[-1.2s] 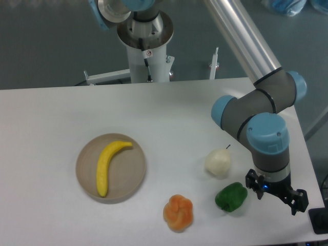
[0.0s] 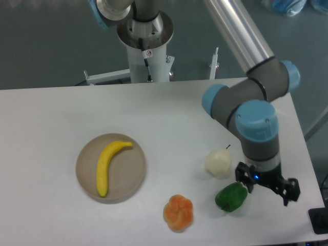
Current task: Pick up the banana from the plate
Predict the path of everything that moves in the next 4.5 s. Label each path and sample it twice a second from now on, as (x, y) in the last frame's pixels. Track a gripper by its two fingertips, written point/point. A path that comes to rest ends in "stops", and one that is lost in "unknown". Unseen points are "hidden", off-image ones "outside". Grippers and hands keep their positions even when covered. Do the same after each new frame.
yellow banana: (107, 165) (107, 165) (107, 165) (107, 165) (107, 165) (107, 165) (107, 165) (105, 164) (104, 164) (123, 164)
gripper: (286, 205)/(253, 192) (255, 165)/(222, 159) (191, 156)/(160, 150) (147, 160)/(118, 153) (123, 158)/(96, 151) (118, 163)/(93, 155) (113, 162)/(89, 154) (111, 163)/(92, 158) (106, 162)/(98, 159) (119, 163)/(110, 161)

